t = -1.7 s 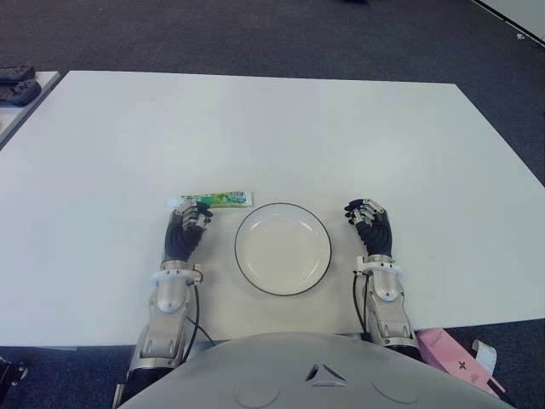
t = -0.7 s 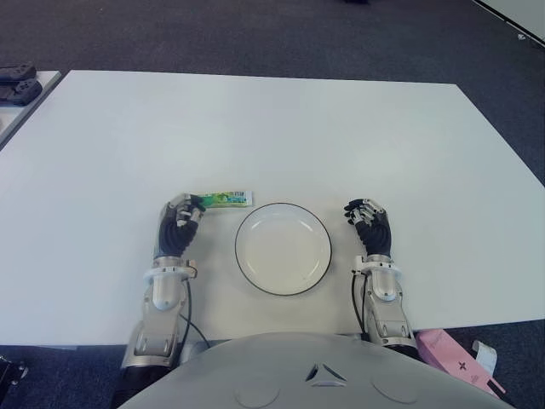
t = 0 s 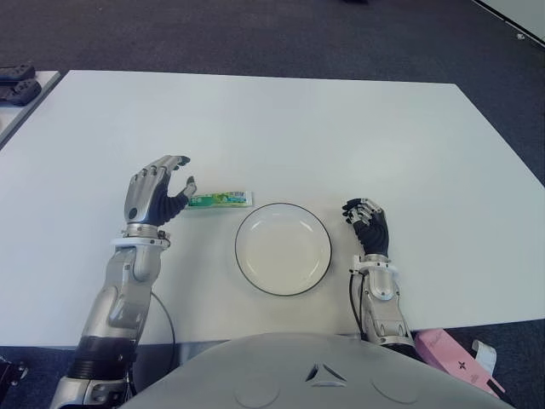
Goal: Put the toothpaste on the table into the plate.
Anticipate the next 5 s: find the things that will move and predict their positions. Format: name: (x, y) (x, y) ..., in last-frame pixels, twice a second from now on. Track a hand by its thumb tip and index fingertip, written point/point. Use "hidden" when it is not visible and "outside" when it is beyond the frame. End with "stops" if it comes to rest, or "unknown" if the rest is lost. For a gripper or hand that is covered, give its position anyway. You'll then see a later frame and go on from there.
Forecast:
green toothpaste tube: (211, 200) (211, 200) (211, 200) (212, 201) (213, 203) (213, 204) (210, 200) (207, 194) (204, 185) (201, 185) (198, 185)
left robot hand: (192, 177)/(189, 159) (203, 178)/(200, 155) (212, 188)/(211, 162) (218, 207)/(221, 181) (222, 216)/(227, 193) (220, 215)/(227, 193) (217, 209)/(226, 189) (216, 204)/(225, 183) (210, 197)/(223, 180) (208, 195)/(220, 180) (205, 192)/(217, 179)
right robot hand: (353, 210)/(342, 207) (353, 210)/(342, 208) (353, 211)/(343, 208) (355, 212)/(344, 210) (356, 215)/(345, 212) (358, 218)/(347, 215) (360, 222)/(350, 219) stops

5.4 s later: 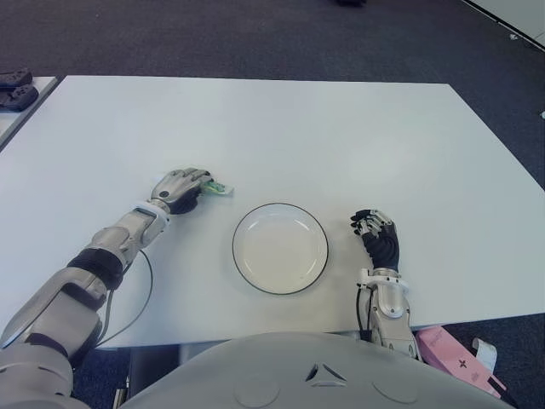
green toothpaste tube: (194, 184) (185, 185) (176, 187) (150, 187) (153, 168) (158, 164) (170, 153) (227, 160) (260, 203) (294, 246) (299, 255)
left robot hand: (201, 189)/(212, 178) (192, 190)/(204, 179) (184, 191)/(195, 179) (163, 189)/(171, 176) (162, 172)/(160, 151) (168, 168)/(162, 143) (181, 158)/(173, 131) (233, 170)/(231, 141) (254, 199)/(260, 177) (275, 228)/(290, 213) (280, 235)/(296, 223)

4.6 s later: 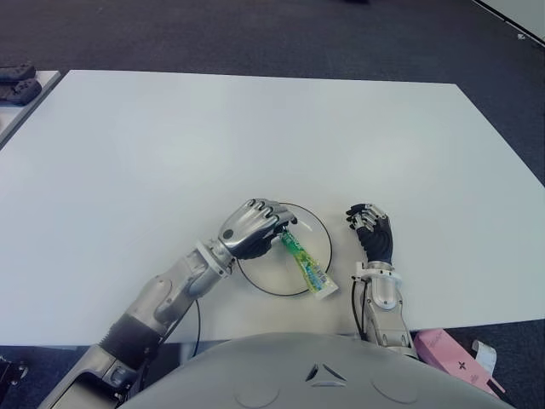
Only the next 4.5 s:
left robot hand: (279, 233)/(295, 221) (280, 235)/(296, 223) (282, 237)/(297, 226) (272, 215)/(268, 186) (259, 193)/(235, 148) (242, 197)/(212, 158) (228, 199)/(194, 167) (227, 199)/(199, 168) (222, 196)/(207, 173) (214, 201)/(211, 181)

